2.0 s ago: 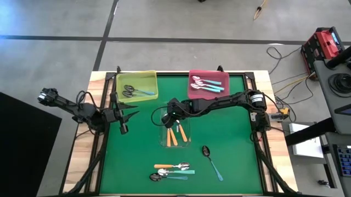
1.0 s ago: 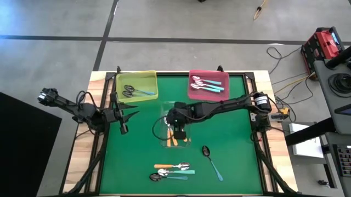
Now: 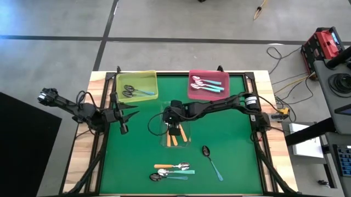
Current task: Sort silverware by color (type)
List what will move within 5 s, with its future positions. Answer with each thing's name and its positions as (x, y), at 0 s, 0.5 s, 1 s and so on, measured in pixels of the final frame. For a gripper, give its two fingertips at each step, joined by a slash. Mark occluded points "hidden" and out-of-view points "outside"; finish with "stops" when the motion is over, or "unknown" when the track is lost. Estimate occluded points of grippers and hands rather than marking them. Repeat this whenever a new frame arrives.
robot's right gripper: (168, 119)/(168, 119) (168, 120)/(168, 120) (170, 121)/(170, 121) (170, 120)/(170, 120) (167, 120)/(167, 120) (170, 120)/(170, 120) (174, 120)/(174, 120) (170, 118)/(170, 118) (170, 112)/(170, 112) (180, 122)/(180, 122) (192, 135)/(192, 135)

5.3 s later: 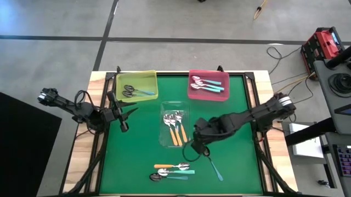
black spoon with teal handle: (212, 162) (212, 162) (212, 162) (212, 162) (212, 162) (213, 162) (215, 161) (215, 153) hidden hidden hidden
robot's right gripper: (201, 138)/(201, 138) (213, 147)/(213, 147) (213, 156)/(213, 156) (209, 164)/(214, 159) (210, 161)/(214, 158) (212, 160)/(213, 159) (212, 159)/(212, 159) (213, 153)/(213, 153) (204, 136)/(204, 135) (187, 119)/(187, 118) (165, 105)/(165, 104)

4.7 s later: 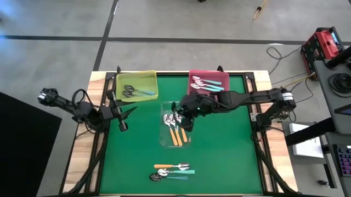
black spoon with teal handle: hidden hidden hidden (148, 75) (149, 72) (149, 73) (149, 73) (148, 73) (146, 73) (142, 73) (138, 73)
robot's left gripper: (135, 102)/(137, 106) (131, 99)/(133, 102) (126, 95)/(128, 99) (120, 87)/(122, 90) (124, 82)/(127, 86) (130, 71)/(136, 77) (136, 67)/(142, 72) (140, 66)/(143, 68) (137, 65)/(138, 65) (132, 64)/(132, 64) (133, 64)/(133, 64)
robot's right gripper: (178, 112)/(178, 112) (158, 98)/(158, 98) (144, 84)/(144, 84) (139, 72)/(139, 72) (140, 70)/(140, 70) (140, 70)/(140, 70) (140, 70)/(140, 70) (140, 71)/(140, 71) (141, 72)/(141, 70) (147, 72)/(148, 68) (168, 76)/(168, 72)

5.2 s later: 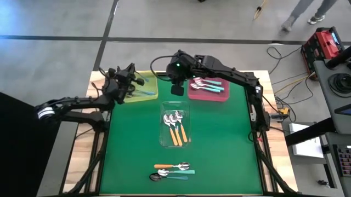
black spoon with teal handle: (136, 73) (136, 74) (137, 76) (138, 78) (138, 79) (139, 80) (139, 81) stops
robot's left gripper: (133, 63)/(133, 63) (134, 64)/(134, 64) (135, 66)/(136, 66) (134, 67)/(134, 67) (134, 68)/(134, 68) (132, 69)/(133, 69) (132, 70)/(133, 70) (132, 71)/(133, 71) stops
robot's right gripper: (170, 80)/(170, 76) (177, 91)/(177, 89) (176, 93)/(177, 91) stops

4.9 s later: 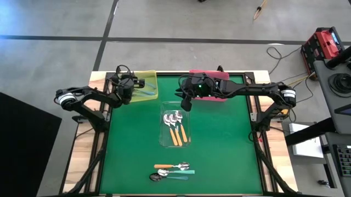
robot's left gripper: (129, 71)/(133, 72) (129, 72)/(133, 73) (128, 73)/(132, 73) (131, 73)/(135, 73) (144, 80)/(148, 83) (156, 115)/(158, 119) (163, 147)/(164, 153) (169, 164)/(169, 169) (169, 165)/(168, 171) (169, 164)/(169, 171) (168, 162)/(169, 170)
robot's right gripper: (175, 94)/(176, 91) (175, 94)/(176, 91) (175, 94)/(176, 91) (175, 94)/(176, 92) (177, 104)/(178, 101) (182, 124)/(182, 121) (191, 149)/(191, 146) (195, 164)/(195, 161) stops

